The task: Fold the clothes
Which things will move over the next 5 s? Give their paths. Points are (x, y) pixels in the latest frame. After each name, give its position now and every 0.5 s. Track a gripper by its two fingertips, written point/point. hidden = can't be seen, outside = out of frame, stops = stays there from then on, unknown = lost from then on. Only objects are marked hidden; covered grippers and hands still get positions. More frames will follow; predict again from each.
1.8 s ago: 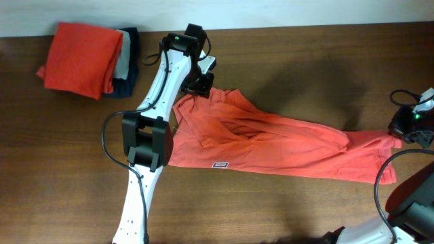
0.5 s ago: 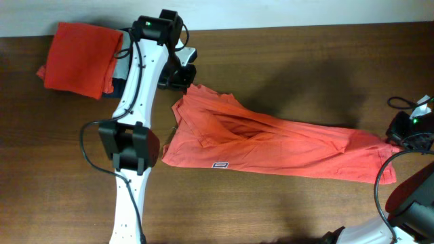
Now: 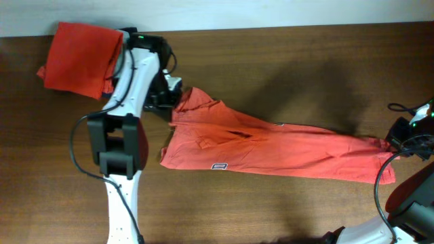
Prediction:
orange-red T-shirt with lettering: (264, 144) (264, 146) (268, 149) (271, 151) (273, 153) (273, 155) (273, 155) (273, 155) (273, 155) (265, 149) (250, 140)
robot's left gripper: (170, 120)/(170, 120) (166, 136)/(166, 136) (165, 152)/(165, 152) (169, 165)/(169, 165) (169, 181)/(169, 181) (167, 161)/(173, 161) (193, 125)/(193, 125) (209, 137)/(209, 137) (210, 149)/(210, 149) (207, 142)/(207, 142) (182, 115)/(182, 115)
robot's right gripper: (389, 151)/(389, 151) (391, 156)/(392, 156) (398, 162)/(399, 162) (392, 165)/(392, 165) (390, 164)/(394, 166) (393, 141)/(414, 155) (361, 128)/(361, 128) (334, 148)/(334, 148) (292, 144)/(292, 144) (291, 142)/(291, 142) (291, 139)/(291, 139)

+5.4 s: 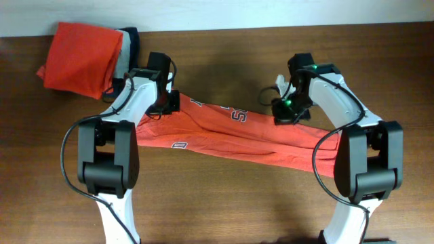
robot's left gripper: (169, 111)/(169, 111) (180, 78)/(184, 78) (139, 79)/(172, 80) stops
robot's right gripper: (275, 123)/(275, 123) (236, 127)/(236, 127) (224, 133)/(224, 133) (213, 118)/(213, 118) (199, 141)/(199, 141) (217, 134)/(217, 134) (250, 149)/(250, 149) (260, 162)/(260, 162) (277, 155)/(277, 155) (311, 169)/(311, 169) (323, 141)/(326, 142)

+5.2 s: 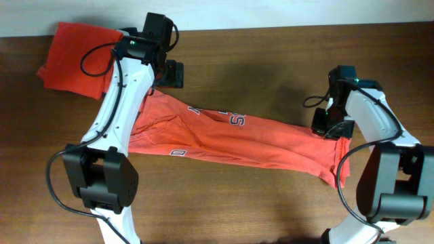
orange-red T-shirt with lettering: (231, 138) (235, 135) (241, 127) (241, 127) (241, 127) (241, 127) (241, 127) (241, 127) (241, 127) (241, 127) (254, 126)
robot's right gripper: (322, 137)/(324, 137) (326, 135)/(326, 135) (338, 109)/(355, 115) (350, 143)/(362, 153) (352, 149)/(365, 162) (349, 152)/(352, 155) (359, 132)/(359, 132) (347, 145)/(353, 148) (347, 124)/(373, 137) (344, 123)/(355, 127) (351, 119)/(352, 119)

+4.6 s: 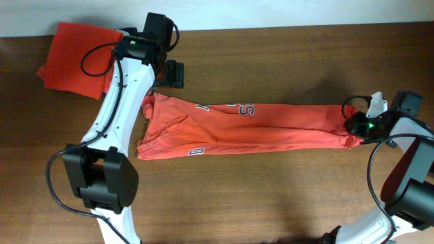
orange-red T-shirt with lettering: (241, 127) (257, 125) (271, 124) (265, 124) (256, 126) stops
robot's right gripper: (344, 124)/(350, 126) (358, 113)/(359, 113) (395, 97)/(396, 97) (326, 99)/(326, 99) (268, 117)/(269, 117) (258, 110)/(274, 106) (268, 131)/(271, 131) (259, 122)/(261, 122) (253, 111)/(258, 110) (294, 77)/(305, 79) (328, 111)/(342, 114)

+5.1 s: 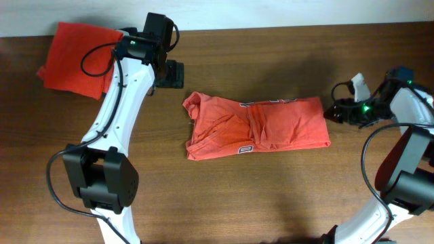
orange-red T-shirt with lettering: (255, 127) (255, 127) (254, 127) (298, 121) (310, 115) (292, 120) (279, 125) (276, 125) stops
robot's right gripper: (324, 115)/(339, 118) (314, 121)/(327, 123) (313, 121)/(315, 121) (364, 105)/(364, 105) (357, 85)/(358, 85) (297, 100)/(297, 100) (259, 123)/(260, 123) (256, 123)/(257, 123) (227, 128)/(242, 128) (264, 105)/(268, 105) (264, 125)/(264, 125)

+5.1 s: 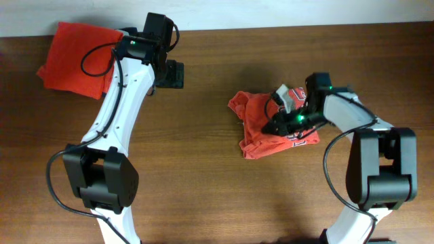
robot's left gripper: (139, 79)/(173, 80) (139, 79)/(173, 80) (139, 79)/(173, 80) (139, 79)/(173, 80) (139, 79)/(173, 80) (139, 79)/(173, 80) (139, 79)/(173, 80) (157, 67)/(189, 66) (232, 97)/(262, 104) (232, 103)/(260, 113) (231, 97)/(257, 109)
robot's right gripper: (263, 130)/(263, 130) (257, 139)/(257, 139) (253, 113)/(254, 113) (242, 107)/(242, 107) (242, 88)/(242, 88) (300, 114)/(300, 114) (319, 96)/(321, 97) (372, 103)/(397, 117) stops

